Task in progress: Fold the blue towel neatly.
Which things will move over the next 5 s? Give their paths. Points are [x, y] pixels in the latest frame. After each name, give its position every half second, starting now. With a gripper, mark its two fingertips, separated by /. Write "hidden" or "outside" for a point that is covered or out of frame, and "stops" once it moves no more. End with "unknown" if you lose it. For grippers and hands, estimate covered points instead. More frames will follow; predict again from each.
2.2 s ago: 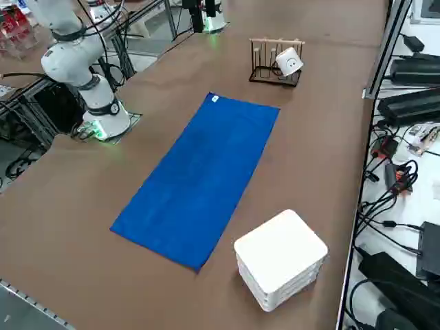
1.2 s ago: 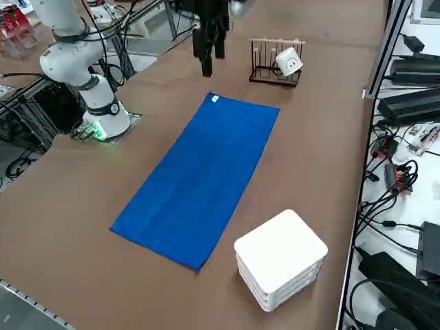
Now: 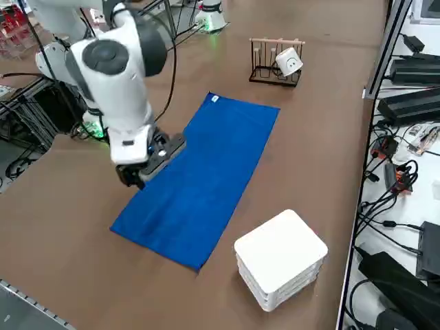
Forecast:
gripper: [142, 186]/[164, 165] [117, 206]/[141, 191] [109, 217]/[131, 205] [113, 225]/[134, 214] [107, 230]/[129, 219] [106, 230]/[128, 220] [107, 230]/[127, 221] [110, 229]/[126, 221] [116, 228]/[132, 220] [119, 225]/[130, 220] [128, 215]/[129, 214]

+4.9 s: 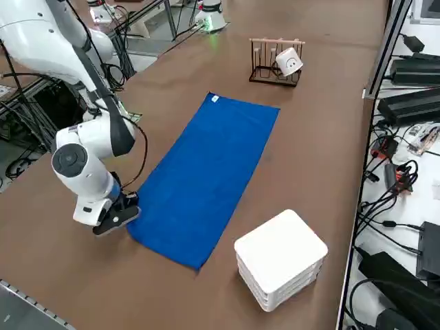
blue towel: [200, 179] [205, 178] [211, 172] [216, 161] [220, 151] [223, 144] [225, 138] [226, 133] stops
gripper: [126, 217]/[127, 217] [144, 201]/[145, 200] [167, 179]/[168, 178] [187, 150]/[187, 149] [204, 126]/[205, 125] [215, 107]/[215, 107] [216, 93]/[216, 93] [213, 90]/[213, 89] [215, 89]/[215, 89] [212, 91]/[212, 91] [211, 92]/[210, 91]

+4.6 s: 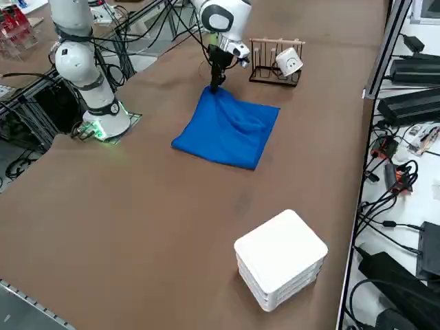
gripper: [212, 91]/[212, 91] [210, 92]/[210, 92] [209, 92]/[208, 91] [209, 93]/[208, 89] [218, 87]/[215, 77] [235, 85]/[238, 74] [243, 93]/[253, 87] [247, 103]/[261, 100] [249, 112]/[264, 109] [252, 120]/[266, 117] [253, 122]/[266, 120]

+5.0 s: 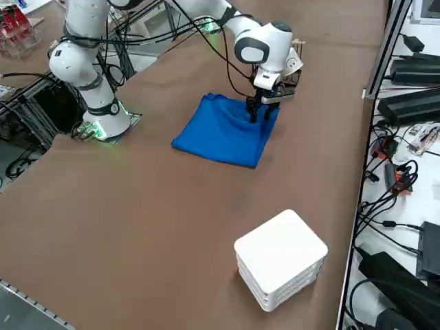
gripper: [253, 122]/[266, 120] [253, 123]/[265, 120] [254, 123]/[262, 122] [256, 123]/[259, 123] [258, 121]/[258, 121] [262, 116]/[263, 115] [268, 106]/[269, 106] [266, 97]/[267, 97] [271, 97]/[271, 97] [276, 95]/[276, 94] [274, 98]/[275, 98]

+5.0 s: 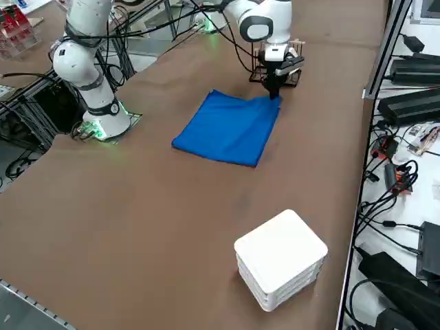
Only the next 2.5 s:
gripper: [274, 98]/[275, 98] [271, 101]/[280, 96] [269, 79]/[284, 73] [270, 64]/[282, 55] [257, 44]/[267, 34] [236, 38]/[249, 26]

